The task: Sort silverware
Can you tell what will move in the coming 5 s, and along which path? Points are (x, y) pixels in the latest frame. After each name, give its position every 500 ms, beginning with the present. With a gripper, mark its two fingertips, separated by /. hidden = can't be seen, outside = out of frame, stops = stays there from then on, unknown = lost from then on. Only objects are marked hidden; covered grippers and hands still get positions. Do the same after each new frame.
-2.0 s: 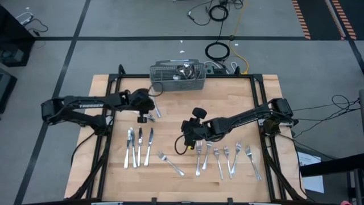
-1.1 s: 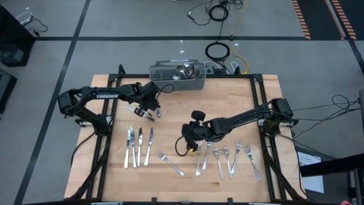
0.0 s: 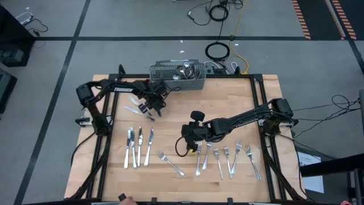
robot's left gripper: (160, 103)/(156, 106) (158, 105)/(157, 105) (160, 103)/(160, 103) (157, 96)/(157, 96) (141, 90)/(141, 90) (140, 94)/(140, 94) (133, 92)/(133, 92) (127, 91)/(127, 91) (127, 92)/(127, 92) (125, 92)/(125, 92) (121, 91)/(121, 92)
robot's right gripper: (185, 131)/(185, 128) (185, 134)/(185, 131) (184, 134)/(185, 131) (174, 118)/(176, 112) (164, 115)/(166, 109) (155, 108)/(159, 101) (154, 105)/(158, 99) (157, 106)/(161, 101) (160, 109)/(160, 109) (157, 107)/(157, 107) (154, 108)/(154, 107)

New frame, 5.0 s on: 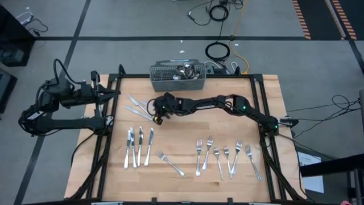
silver table knife: (155, 110) (155, 110) (155, 110) (155, 110) (155, 111) (161, 113) stops
robot's right gripper: (154, 108)/(154, 107) (154, 111)/(157, 106) (156, 114)/(159, 109) (159, 112)/(159, 112) (156, 110)/(156, 110) (156, 110)/(156, 108) (163, 117)/(165, 112) (176, 115)/(179, 110) (171, 118)/(173, 113) (170, 120)/(172, 115) (171, 117)/(171, 117)

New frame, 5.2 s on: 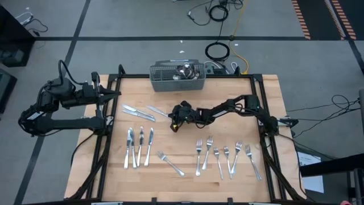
silver table knife: (162, 113) (163, 118) (164, 122) (164, 122) (165, 121) (164, 120) (163, 118) stops
robot's left gripper: (122, 92)/(122, 93) (122, 93)/(122, 93) (122, 93)/(122, 93) (122, 93)/(122, 93) (122, 93)/(122, 93) (122, 91)/(122, 92) (121, 90)/(122, 91) (121, 90)/(122, 91) (130, 91)/(130, 91) (137, 82)/(139, 84) (138, 92)/(140, 97)
robot's right gripper: (171, 117)/(171, 117) (172, 121)/(174, 116) (170, 126)/(172, 121) (173, 127)/(176, 122) (173, 127)/(176, 122) (172, 123)/(175, 118) (175, 125)/(177, 121) (174, 124)/(174, 124) (168, 110)/(168, 110) (166, 112)/(167, 108) (170, 114)/(173, 108)

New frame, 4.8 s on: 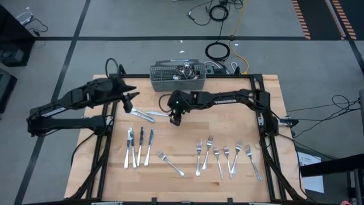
robot's left gripper: (137, 88)/(140, 93) (139, 98)/(142, 103) (140, 98)/(143, 103) (140, 98)/(143, 103) (140, 98)/(143, 102) (139, 96)/(143, 101) (140, 96)/(143, 100) (142, 95)/(145, 100) (144, 95)/(147, 100) (143, 96)/(147, 100) (150, 107)/(152, 109)
robot's right gripper: (169, 115)/(171, 108) (172, 119)/(174, 112) (179, 119)/(181, 115) (180, 120)/(180, 119) (175, 117)/(175, 117) (165, 118)/(167, 112) (172, 118)/(175, 114) (179, 123)/(182, 118) (180, 122)/(182, 119) (179, 122)/(179, 122) (179, 118)/(179, 118)

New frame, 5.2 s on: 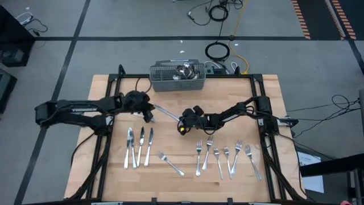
silver table knife: (167, 113) (168, 116) (169, 117) stops
robot's left gripper: (155, 105)/(156, 107) (157, 105)/(157, 105) (157, 108)/(158, 109) (159, 109)/(159, 109) (159, 110)/(160, 111) (160, 111)/(160, 111) (160, 113)/(160, 113) (161, 113)/(161, 113) (159, 110)/(159, 110) stops
robot's right gripper: (181, 118)/(181, 118) (180, 121)/(180, 121) (181, 123)/(181, 123) (180, 126)/(180, 126) (177, 125)/(178, 123) (175, 128)/(178, 123) (179, 128)/(181, 126) (179, 129)/(179, 129) (175, 126)/(175, 126) (174, 122)/(174, 122) (173, 125)/(177, 120)

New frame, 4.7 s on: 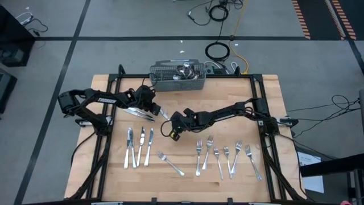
silver table knife: (169, 120) (169, 120) (169, 121) (168, 121) (173, 113) (173, 113) (173, 113) (174, 114) (174, 115) (174, 116) (174, 120)
robot's left gripper: (159, 108)/(160, 108) (159, 109)/(159, 109) (159, 109)/(160, 109) (161, 103)/(162, 103) (158, 84)/(158, 85) (154, 84)/(154, 84) (155, 88)/(155, 88) (155, 89)/(155, 89) (155, 89)/(155, 89) (154, 91)/(154, 91) (152, 94)/(152, 94)
robot's right gripper: (173, 125)/(174, 124) (172, 125)/(176, 121) (174, 126)/(174, 126) (172, 122)/(172, 122) (172, 109)/(172, 109) (172, 105)/(174, 103) (171, 107)/(176, 105) (168, 109)/(173, 107) (172, 113)/(175, 112) (174, 116)/(174, 116) (165, 114)/(165, 114)

